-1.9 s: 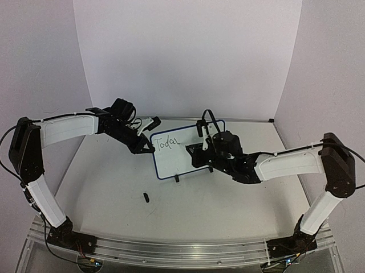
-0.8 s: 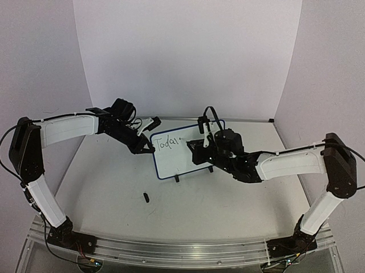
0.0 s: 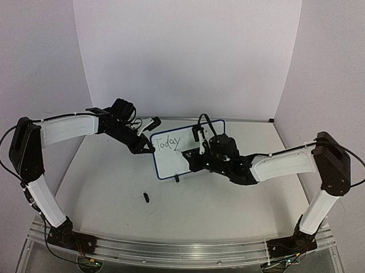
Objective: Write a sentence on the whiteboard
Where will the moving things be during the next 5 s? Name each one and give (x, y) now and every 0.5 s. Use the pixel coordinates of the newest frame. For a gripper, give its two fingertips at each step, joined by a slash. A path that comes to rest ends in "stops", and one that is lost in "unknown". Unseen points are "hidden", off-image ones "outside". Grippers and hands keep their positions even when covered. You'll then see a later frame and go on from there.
white marker pen: (185, 153) (190, 145) (190, 140) (191, 139) (191, 139) (194, 141) (197, 142) (196, 144) (195, 145) stops
right gripper: (182, 154)/(183, 151) (186, 146)/(188, 143) (188, 140)/(189, 138) (188, 139)/(189, 137) (189, 139)/(190, 137) (192, 141)/(193, 138) (194, 142)/(195, 140) (193, 144)/(194, 142) (192, 146)/(193, 143) (194, 147)/(196, 144) (194, 149)/(195, 146)

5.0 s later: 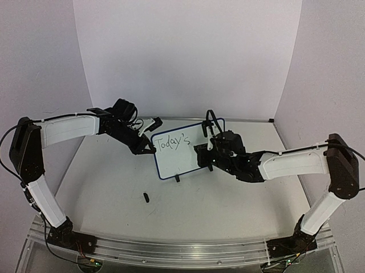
white marker pen: (197, 147) (198, 146) (208, 140) (211, 138) (210, 139) (209, 140) (211, 142) (210, 143) (210, 142) (215, 139) (213, 136)
right gripper: (194, 148)/(195, 146) (195, 147)/(196, 145) (205, 141)/(206, 138) (209, 138)/(210, 136) (207, 139)/(208, 137) (206, 140)/(207, 138) (208, 142)/(209, 140) (207, 144)/(209, 141) (208, 143)/(209, 140) (212, 140)/(213, 137) (211, 136)/(212, 134)

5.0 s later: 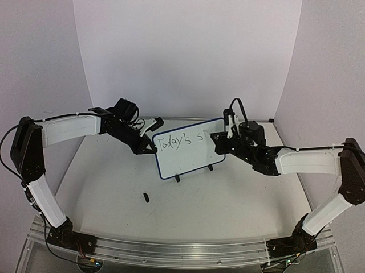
white marker pen: (213, 135) (214, 139) (215, 142) (216, 137) (217, 136) (217, 139) (218, 141) (222, 137) (223, 132) (220, 131) (220, 139)
right gripper: (210, 136)/(212, 134) (211, 139)/(212, 136) (212, 142)/(213, 140) (213, 138)/(214, 135) (214, 137)/(215, 134) (215, 139)/(216, 137) (215, 141)/(216, 139) (219, 137)/(220, 135) (221, 132)/(222, 130) (218, 131)/(219, 129) (217, 140)/(218, 137)

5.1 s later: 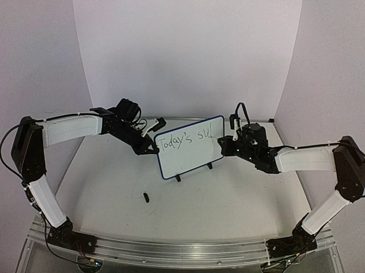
white marker pen: (220, 140) (223, 133) (225, 128) (224, 129) (224, 135) (223, 139) (223, 134) (223, 133) (224, 136) (225, 138) (227, 136)
right gripper: (217, 141)/(218, 138) (220, 133)/(221, 131) (222, 128)/(223, 126) (221, 129)/(222, 127) (221, 135)/(222, 132) (221, 139)/(222, 136) (220, 134)/(221, 132) (220, 133)/(221, 130) (221, 137)/(222, 134) (222, 138)/(223, 135) (225, 136)/(226, 133)

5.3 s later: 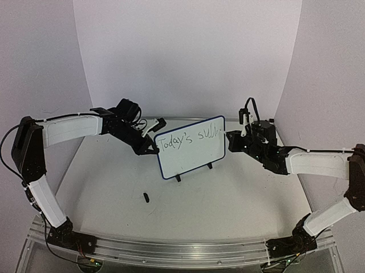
white marker pen: (229, 134) (217, 141) (211, 142) (210, 141) (211, 139) (212, 138) (218, 135) (228, 134) (215, 147) (192, 161) (179, 164)
right gripper: (226, 134)/(228, 132) (214, 142)/(215, 140) (208, 143)/(209, 140) (207, 141)/(208, 139) (208, 140)/(209, 137) (209, 138)/(210, 135) (215, 135)/(216, 133) (225, 135)/(226, 132) (212, 147)/(213, 144) (189, 162)/(190, 159) (176, 165)/(177, 162)

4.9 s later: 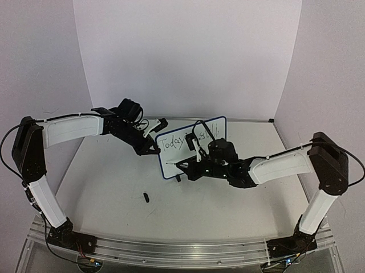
white marker pen: (179, 164) (179, 163) (176, 165) (177, 165) (179, 161) (182, 157) (183, 157) (181, 157) (181, 166) (181, 174) (182, 172)
right gripper: (176, 165)/(177, 163) (176, 164)/(176, 161) (172, 166)/(174, 163) (175, 167)/(176, 164) (176, 162)/(177, 160) (178, 159)/(179, 156) (180, 158)/(181, 155) (178, 158)/(179, 155) (178, 168)/(179, 165) (178, 176)/(179, 173) (179, 173)/(180, 170)

